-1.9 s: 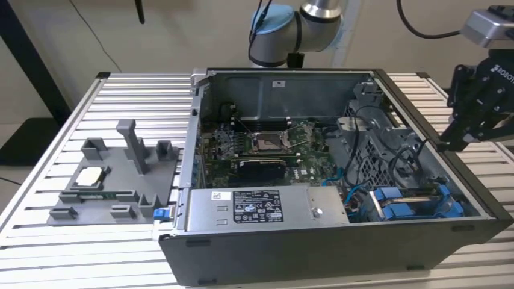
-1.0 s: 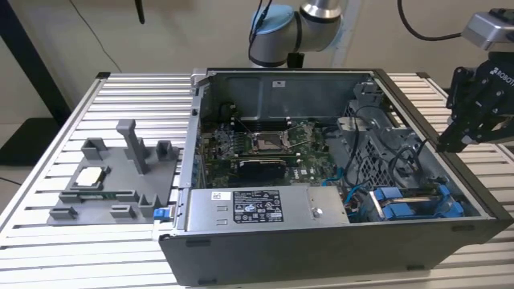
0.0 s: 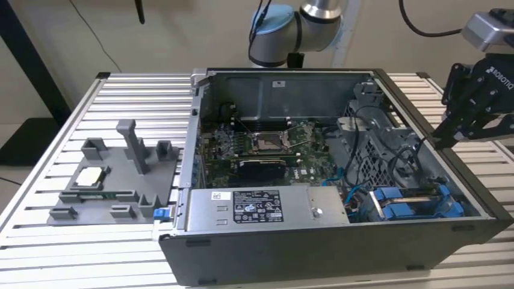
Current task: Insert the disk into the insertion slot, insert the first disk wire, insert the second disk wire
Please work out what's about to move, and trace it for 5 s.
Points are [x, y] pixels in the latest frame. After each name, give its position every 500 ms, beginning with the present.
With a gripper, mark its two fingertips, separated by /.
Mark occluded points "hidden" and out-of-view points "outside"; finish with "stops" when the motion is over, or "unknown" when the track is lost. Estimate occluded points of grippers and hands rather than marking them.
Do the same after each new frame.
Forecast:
black disk cable with connector: [418, 150] [417, 150] [417, 150] [417, 151] [417, 151] [412, 150] [406, 149] [401, 149] [399, 150] [397, 151] [394, 152]
gripper: [438, 137]/[444, 145] [438, 138]/[444, 147] [440, 141]/[442, 145] [441, 143]/[444, 146] [441, 144]/[443, 148] [427, 145]/[430, 148] [423, 143]/[425, 147] [419, 143]/[421, 146] [414, 144]/[416, 147] [414, 144]/[416, 147] [412, 147]/[414, 150]

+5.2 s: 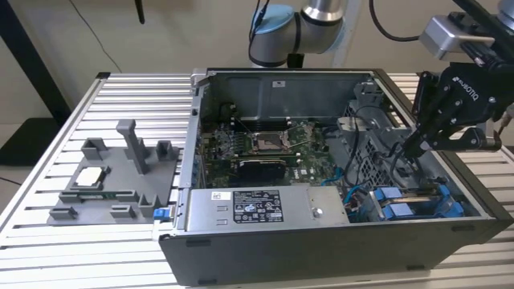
black disk cable with connector: [394, 153] [392, 155] [392, 159] [392, 162] [394, 166] [396, 170] [398, 172] stops
gripper: [410, 149]/[413, 152] [409, 155]/[411, 158] [407, 161]/[409, 165] [406, 167]/[408, 170] [408, 173]/[410, 176] [412, 179]/[415, 183] [417, 183]/[419, 188] [420, 185]/[422, 189] stops

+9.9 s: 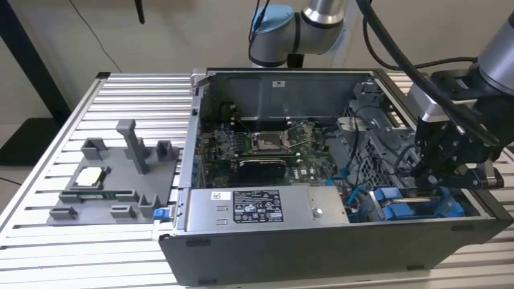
gripper: [419, 175]/[424, 182] [427, 165]/[431, 173] [433, 152]/[441, 164] [430, 148]/[441, 164] [425, 151]/[435, 167] [422, 155]/[432, 171] [424, 158]/[430, 168] [424, 159]/[429, 167] [426, 163]/[428, 167] stops

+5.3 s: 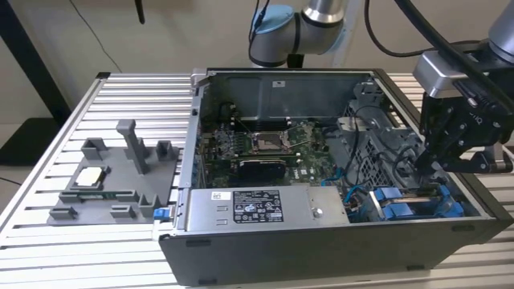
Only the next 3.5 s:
gripper: [423, 167]/[425, 171] [422, 168]/[424, 172] [420, 170]/[423, 173] [420, 172]/[422, 175] [419, 174]/[421, 178] [420, 178]/[422, 182] [417, 181]/[419, 185] [416, 182]/[419, 186]

